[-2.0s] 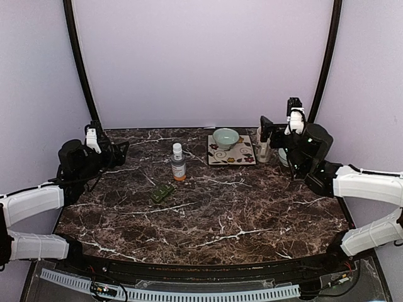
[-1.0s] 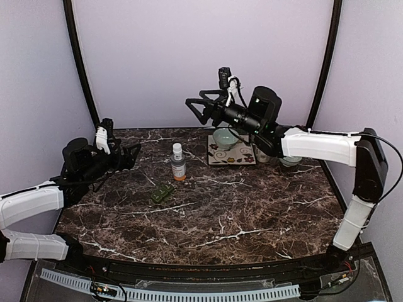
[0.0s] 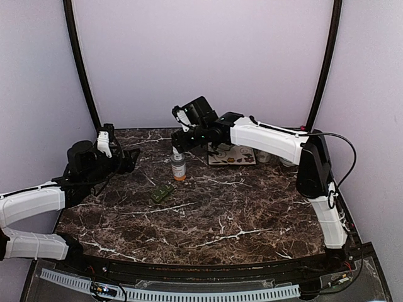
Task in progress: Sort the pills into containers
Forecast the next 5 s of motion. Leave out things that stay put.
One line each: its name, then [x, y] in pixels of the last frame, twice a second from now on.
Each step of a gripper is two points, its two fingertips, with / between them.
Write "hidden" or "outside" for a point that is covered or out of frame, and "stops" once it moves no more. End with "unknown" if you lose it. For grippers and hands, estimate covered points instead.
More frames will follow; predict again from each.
small white pill bottle: [178, 150] [178, 150] [178, 150] [178, 150] [178, 151] [193, 149] [198, 153] [194, 148] [191, 150] [190, 145] [190, 145]
robot's left gripper: [120, 148]/[139, 150] [121, 151]/[140, 153] [121, 151]/[140, 153] [121, 151]/[140, 153] [129, 152]/[146, 155] [152, 143]/[163, 149] [179, 148]/[177, 149] [189, 148]/[186, 149] [190, 148]/[189, 150] stops
robot's right gripper: [173, 144]/[189, 136] [173, 145]/[188, 139] [172, 148]/[185, 142] [175, 150]/[182, 146] [174, 151]/[180, 149] [192, 144]/[197, 143] [203, 147]/[206, 148] [199, 138]/[201, 140] [195, 144]/[197, 146] [195, 140]/[197, 142] [195, 140]/[197, 143]

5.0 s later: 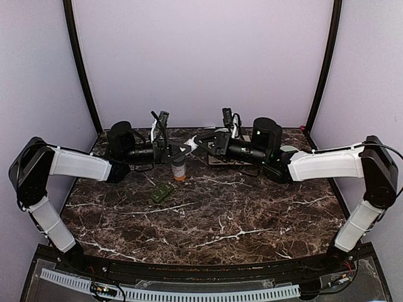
small white pill bottle: [190, 145] [198, 154] [227, 168] [258, 183] [262, 187] hidden [263, 188] stops
robot's left gripper: [190, 148]/[190, 149] [174, 139]/[182, 142] [157, 149]/[172, 150] [151, 152]/[168, 154] [150, 154]/[167, 156] [150, 155]/[167, 156] [148, 155]/[165, 156] [159, 148]/[177, 154] [167, 157]/[184, 166] [171, 157]/[187, 165] [176, 157]/[184, 162]
robot's right gripper: [195, 140]/[197, 143] [199, 148]/[202, 149] [226, 161]/[232, 161] [257, 178]/[263, 177] [261, 182]/[267, 182] [259, 185]/[270, 185] [258, 179]/[270, 179] [249, 160]/[262, 160] [244, 160]/[258, 159] stops

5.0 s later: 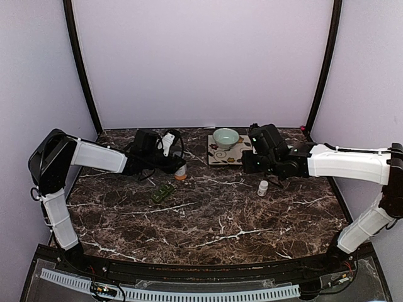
orange pill bottle with grey cap: [179, 166] [197, 170] [229, 172] [250, 175] stops
robot's left gripper: [176, 157]/[185, 162] [197, 158]/[204, 166] [236, 155]/[243, 165] [251, 164]/[257, 175] [251, 167]/[257, 178] [249, 162]/[260, 178] [237, 154]/[252, 173] [179, 135]/[203, 146] [149, 170]/[172, 175] [144, 180]/[167, 185] [146, 190]/[168, 196]
robot's right gripper: [242, 159]/[256, 158] [252, 152]/[266, 152] [279, 145]/[292, 148] [284, 145]/[297, 149] [285, 145]/[297, 149] [284, 146]/[297, 149] [283, 146]/[295, 149] [259, 134]/[273, 134] [212, 142]/[225, 138] [200, 154]/[213, 148] [198, 155]/[210, 149]

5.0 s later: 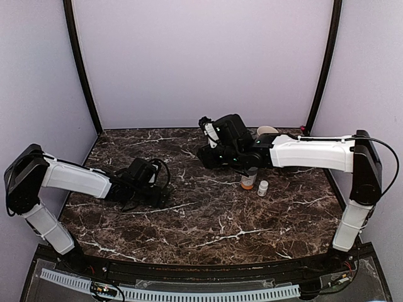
green pill organizer: [162, 193] [162, 192] [162, 191] [172, 187] [183, 182] [188, 181] [190, 183] [191, 185] stops
robot's left gripper: [146, 189]/[168, 196] [147, 192]/[167, 199] [155, 193]/[163, 196] [162, 188]/[171, 191] [179, 179]/[186, 181] [187, 182]/[190, 185] [187, 183]/[190, 186] [188, 185]/[189, 188] stops
robot's right gripper: [198, 155]/[210, 149] [197, 155]/[210, 149] [197, 155]/[210, 150] [196, 167]/[208, 163] [195, 173]/[206, 167] [196, 172]/[206, 165] [198, 178]/[207, 170] [200, 177]/[207, 171] [200, 178]/[205, 173] stops

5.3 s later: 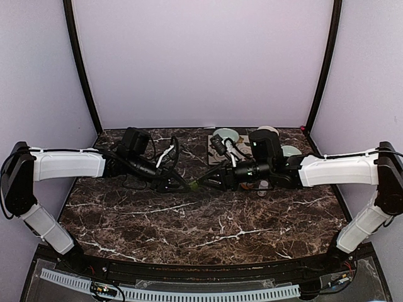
green pill organizer: [192, 186] [192, 190] [190, 192] [190, 192] [193, 190] [196, 183] [198, 182] [200, 189] [198, 191] [197, 193] [196, 194]
robot's left gripper: [188, 186]/[189, 190] [188, 189]/[189, 194] [186, 192]/[189, 199] [184, 190]/[188, 199] [184, 188]/[188, 198] [189, 187]/[192, 196] [190, 182]/[192, 189] [191, 190]/[193, 195] [192, 190]/[193, 195] [190, 192]/[191, 197] [189, 193]/[190, 198]
robot's right gripper: [200, 182]/[204, 177] [199, 185]/[203, 181] [199, 190]/[203, 187] [199, 188]/[202, 185] [198, 183]/[203, 182] [204, 178]/[210, 174] [210, 182]/[216, 175] [209, 186]/[215, 178] [206, 190]/[211, 181] [205, 190]/[208, 184] [204, 192]/[207, 185]

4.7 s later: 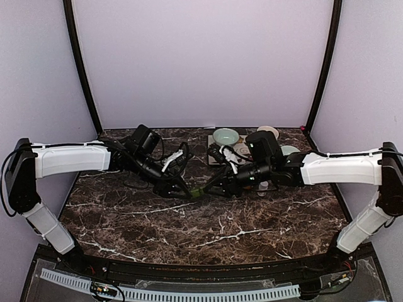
robot's right gripper: [205, 191]/[208, 184] [203, 193]/[207, 185] [203, 193]/[206, 185] [202, 198]/[206, 192] [198, 184]/[203, 181] [207, 176]/[212, 166] [208, 192]/[213, 180] [209, 195]/[214, 183] [208, 196]/[212, 185] [210, 195]/[213, 186] [211, 193]/[214, 186]

